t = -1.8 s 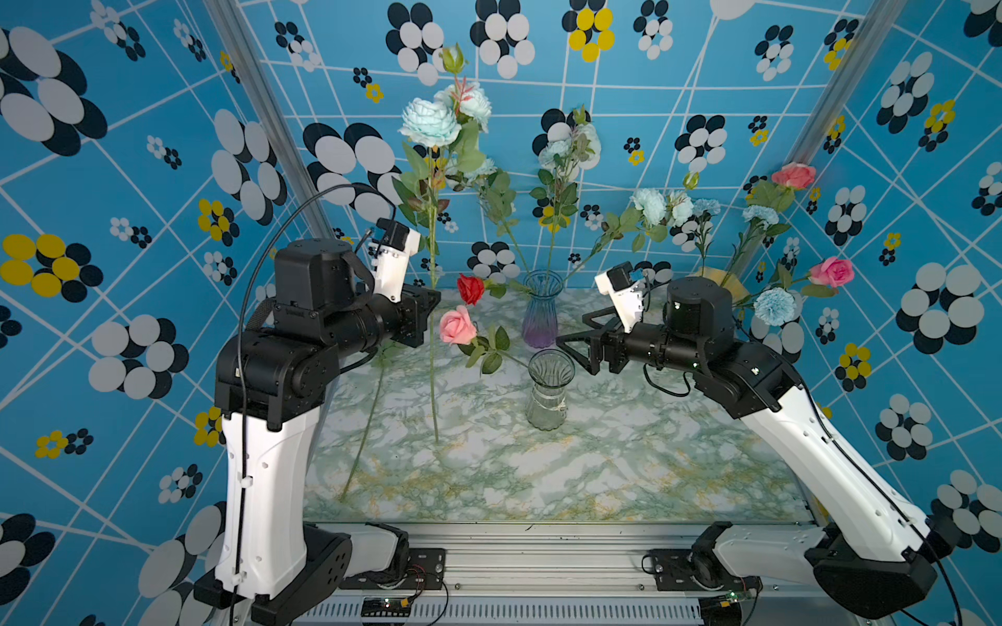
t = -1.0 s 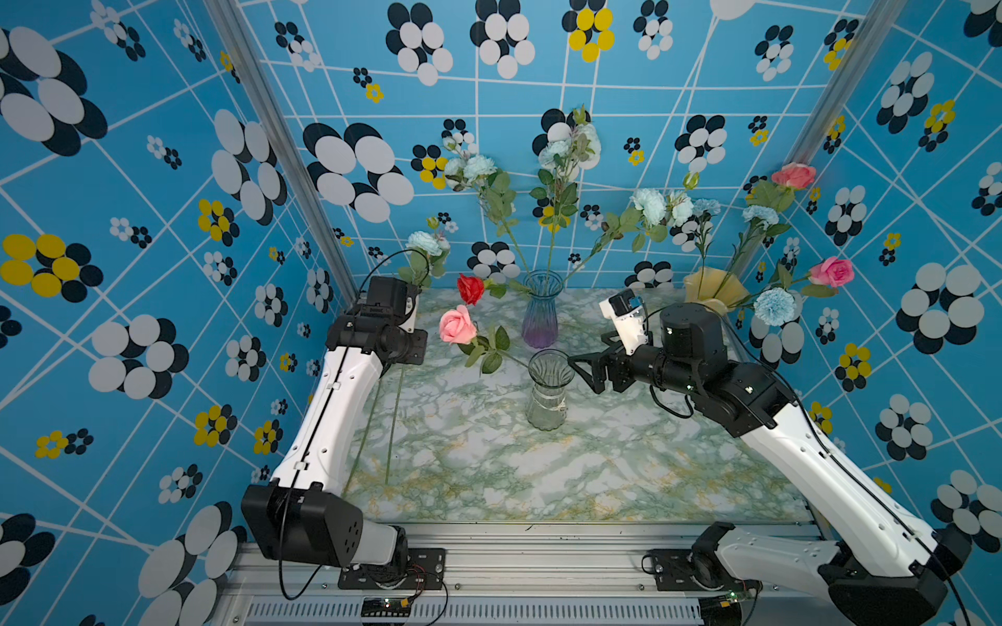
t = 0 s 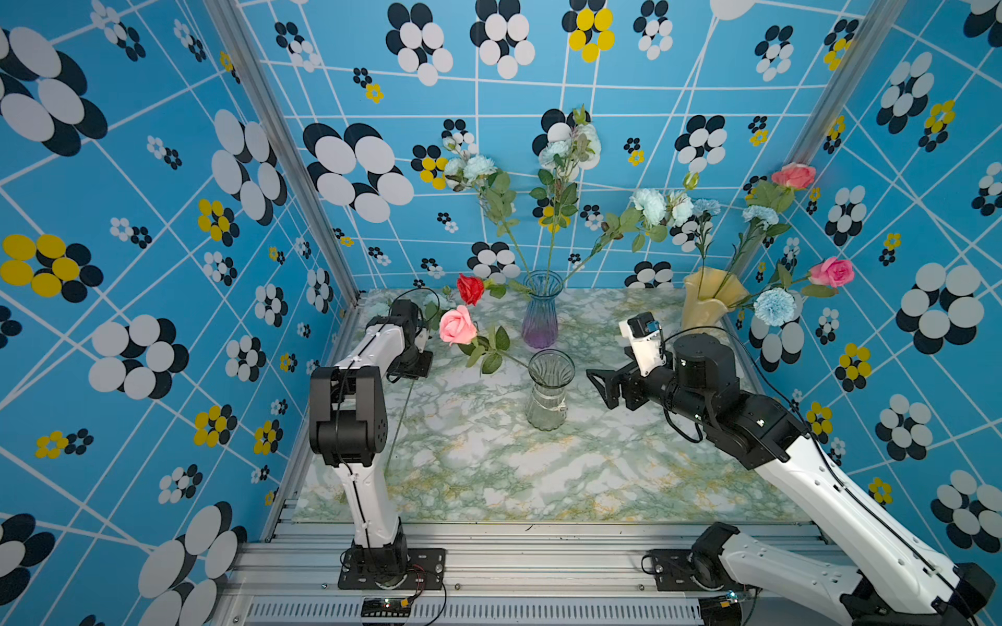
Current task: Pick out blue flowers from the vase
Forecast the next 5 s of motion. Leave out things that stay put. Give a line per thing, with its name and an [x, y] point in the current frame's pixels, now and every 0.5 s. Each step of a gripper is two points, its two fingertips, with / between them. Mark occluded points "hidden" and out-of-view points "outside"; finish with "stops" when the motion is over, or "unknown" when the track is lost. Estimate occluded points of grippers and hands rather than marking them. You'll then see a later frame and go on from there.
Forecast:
clear glass vase: [549, 390] [549, 390] [549, 390] [549, 390] [549, 390] [549, 390] [549, 390] [551, 390] [535, 383] [492, 365] [448, 347]
pink rose: [485, 349] [485, 349] [485, 349] [485, 349] [499, 355] [509, 374] [516, 386] [515, 391] [501, 390] [473, 379] [445, 368]
robot's left gripper: [416, 376]/[418, 376] [402, 382]/[406, 383] [389, 372]/[411, 377] [432, 338]/[462, 341] [496, 348]/[523, 350] [528, 350]/[550, 354] [533, 358]/[550, 364] [534, 368]/[544, 372] [541, 371]/[546, 372] [483, 362]/[487, 362] [428, 352]/[431, 350]
robot's right gripper: [588, 372]/[624, 351] [589, 374]/[625, 352] [589, 373]/[626, 352] [611, 362]/[653, 348] [622, 361]/[664, 355] [621, 375]/[663, 369] stops

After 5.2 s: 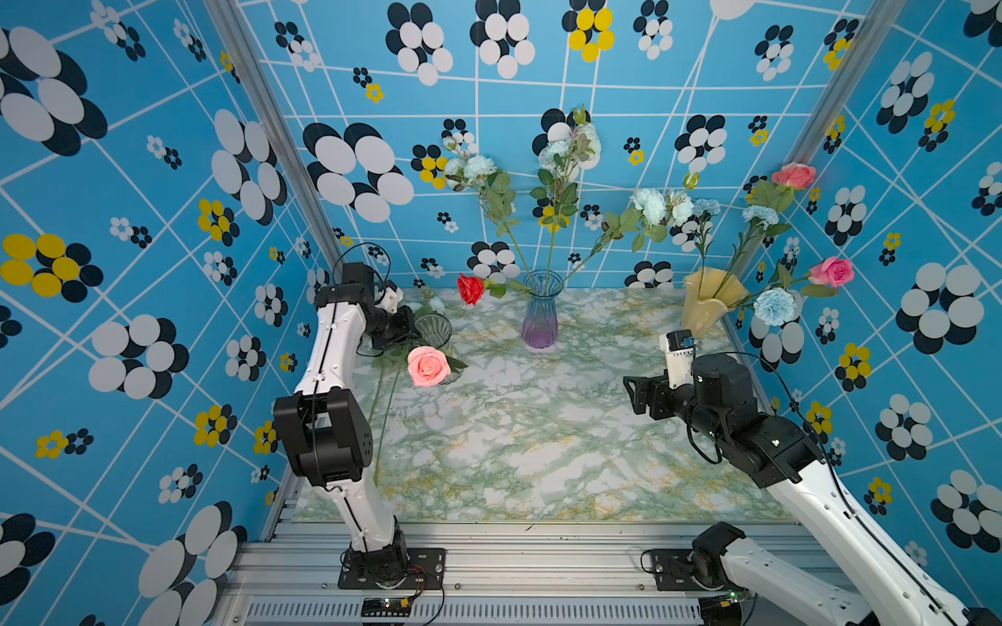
clear glass vase: [431, 340] [439, 319] stops
pink rose: [434, 363] [434, 328] [439, 300] [449, 292] [455, 290] [448, 291] stops
pale blue flower stem: [492, 207] [492, 207] [492, 207] [492, 207] [492, 207] [492, 207] [492, 207] [492, 207] [492, 207] [509, 214] [587, 253]
pale blue flower stem: [634, 230] [634, 230] [634, 230] [634, 230] [634, 230] [634, 230] [634, 230] [634, 230] [635, 230] [641, 232] [653, 244]
robot's left gripper: [419, 337]/[422, 336] [419, 308]/[422, 307] [412, 308]/[432, 299] [391, 289]/[423, 277] [417, 362]/[457, 362] [448, 403]/[485, 409] [462, 410]/[498, 420] stops
robot's right gripper: [625, 380]/[664, 373] [624, 380]/[662, 373] [620, 381]/[659, 374] [619, 373]/[657, 366] [589, 335]/[622, 324] [561, 313]/[587, 298] [542, 301]/[563, 286] [532, 298]/[551, 282] [531, 299]/[546, 286] [537, 300]/[551, 288] [543, 302]/[552, 294]

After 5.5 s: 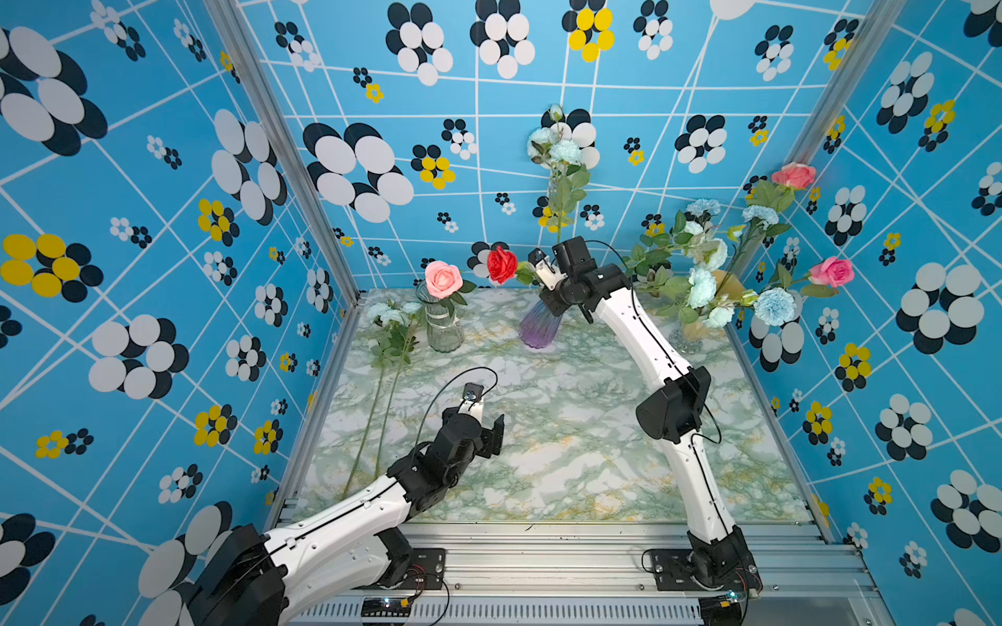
blue-purple glass vase: [545, 311] [543, 323] [548, 347] [563, 384] [564, 397] stops
red rose: [515, 272] [502, 299] [497, 332] [509, 364] [508, 377] [506, 379] [507, 379] [505, 381] [503, 374] stops
pale blue flower stem: [559, 192] [546, 204] [529, 237] [529, 274] [550, 271] [532, 279] stops
pale blue flower stem: [670, 294] [665, 277] [671, 287] [694, 305] [710, 325] [714, 347] [707, 328] stops
pale blue flower stem: [665, 257] [650, 243] [644, 246] [663, 266] [675, 285] stops
robot's left gripper: [469, 407]/[503, 417] [468, 406]/[502, 416] [467, 405]/[501, 414] [467, 405]/[500, 414] [467, 405]/[499, 413] [467, 405]/[499, 413] [467, 405]/[499, 414] [457, 403]/[492, 412] [426, 387]/[467, 395] [471, 326]/[515, 339] [514, 315]/[545, 317]
robot's right gripper: [548, 297]/[551, 294] [540, 310]/[543, 306] [546, 337]/[548, 332] [563, 372]/[566, 367] [561, 384]/[564, 380] [552, 393]/[563, 378] [557, 386]/[572, 368] [565, 373]/[585, 353] [562, 355]/[587, 336] [571, 352]/[597, 335] [579, 365]/[611, 348]

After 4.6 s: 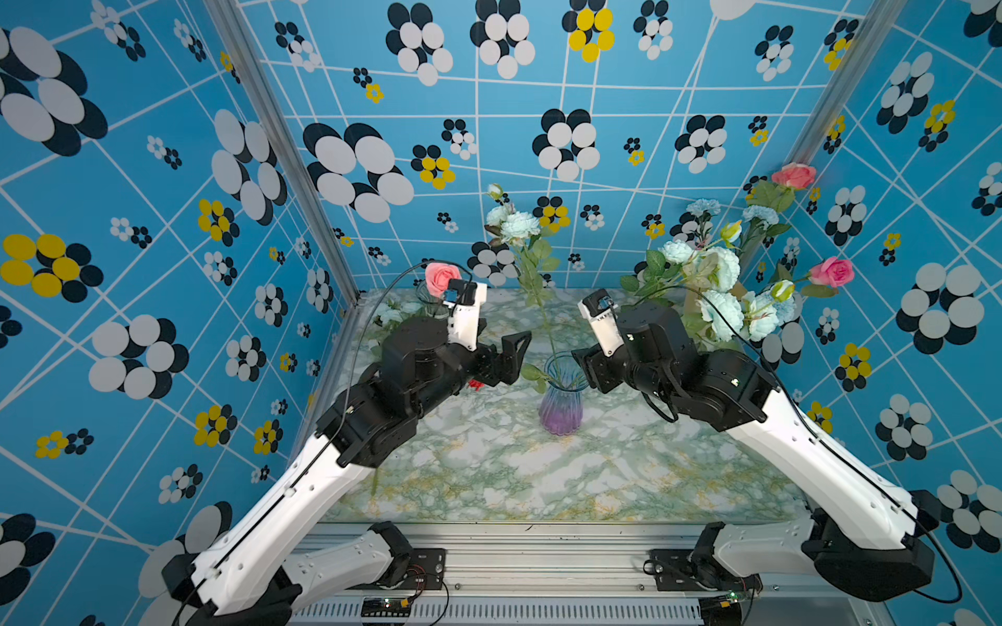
pale blue flower stem: [531, 277] [531, 277] [531, 277] [531, 270] [532, 252] [531, 218] [531, 172] [554, 211] [570, 236] [574, 243] [635, 228]
robot's left gripper: [487, 322]/[530, 335] [518, 311]/[548, 312] [520, 310]/[545, 309] [538, 317]/[550, 316] [550, 315]/[552, 314] [554, 271]/[556, 272] [561, 249]/[564, 250] [577, 276]/[579, 277] [590, 301]/[592, 303] [593, 308]/[596, 309] [577, 307]/[601, 321]
robot's right gripper: [574, 353]/[601, 336] [578, 365]/[609, 348] [582, 360]/[610, 346] [582, 360]/[610, 347] [584, 362]/[610, 349] [583, 361]/[612, 348] [587, 359]/[617, 346] [596, 356]/[625, 342] [580, 362]/[601, 347] [578, 355]/[583, 352] [588, 348]/[590, 347]

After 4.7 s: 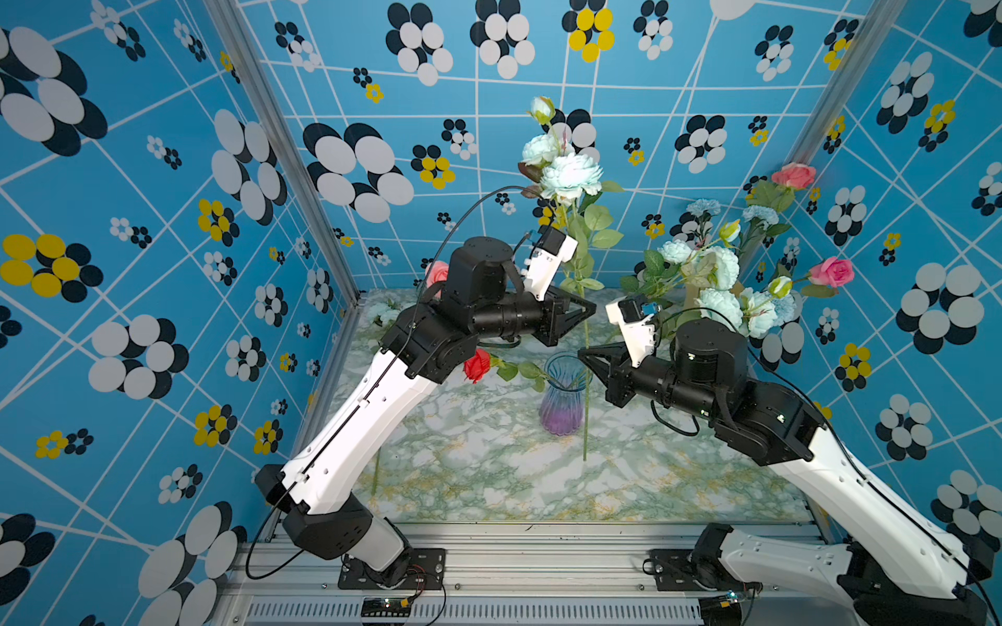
pale blue flower stem: [573, 243] [676, 218] [779, 194] [839, 180] [825, 197] [794, 220] [783, 228] [779, 242] [760, 263] [715, 301] [671, 333]
pale blue flower stem: [705, 322] [705, 322] [705, 322] [705, 322] [705, 322] [705, 322] [705, 322] [679, 309] [652, 294] [651, 288] [668, 291]
pale blue flower stem: [669, 285] [669, 285] [669, 285] [669, 285] [669, 285] [669, 285] [669, 285] [668, 283] [664, 280] [653, 273] [649, 269]
robot's left gripper: [592, 307]/[595, 308] [564, 311]/[594, 332] [531, 342]/[565, 364] [519, 353]/[553, 375] [515, 366]/[553, 392] [588, 336]/[626, 370] [596, 326]/[631, 359] [562, 319]/[599, 347] [547, 319]/[586, 344] [540, 322]/[580, 347] [535, 321]/[576, 345]
robot's right gripper: [579, 353]/[581, 352] [605, 341]/[606, 340] [705, 319]/[708, 318] [772, 314]/[775, 314] [775, 316]/[777, 316] [748, 322]/[751, 322] [740, 327]/[743, 327] [738, 335]/[740, 335] [732, 349]/[734, 350] [691, 362]/[693, 362] [657, 368]/[658, 368]

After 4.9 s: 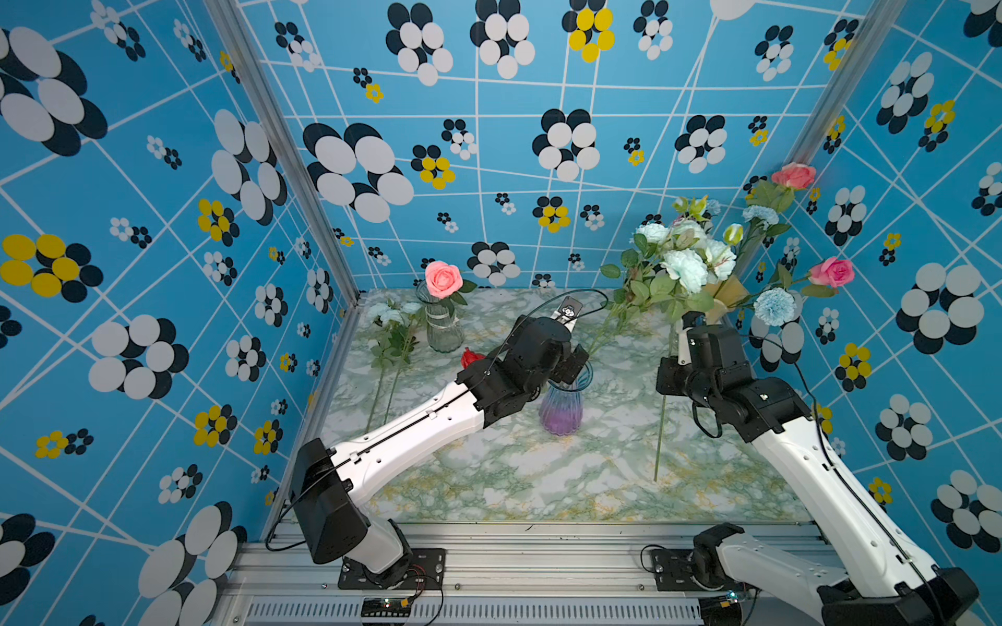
pale blue flower stem: [676, 329] [648, 350] [622, 372] [611, 383] [607, 385] [602, 385] stops
pale blue flower stem: [667, 290] [674, 297] [680, 305] [681, 307] [681, 307] [681, 307] [681, 307] [681, 307] [682, 307] [685, 309] [667, 289]
pale blue flower stem: [647, 268] [656, 273] [665, 278] [665, 279] [665, 279] [665, 279] [665, 279] [665, 279] [666, 279] [668, 280] [648, 265]
robot's left gripper: [536, 321]/[577, 346] [536, 320]/[579, 346] [533, 321]/[578, 348] [536, 321]/[582, 348] [538, 328]/[584, 355] [542, 330]/[587, 357] [548, 335]/[591, 362] [562, 325]/[602, 347] [581, 319]/[613, 338] [596, 325]/[617, 338] [603, 330]/[609, 334]
robot's right gripper: [663, 366]/[665, 366] [630, 379]/[632, 379] [611, 387]/[613, 387] [604, 394]/[605, 395] [602, 400]/[603, 400] [594, 401]/[596, 401] [595, 398]/[606, 399] [613, 379]/[622, 380] [617, 371]/[624, 371] stops

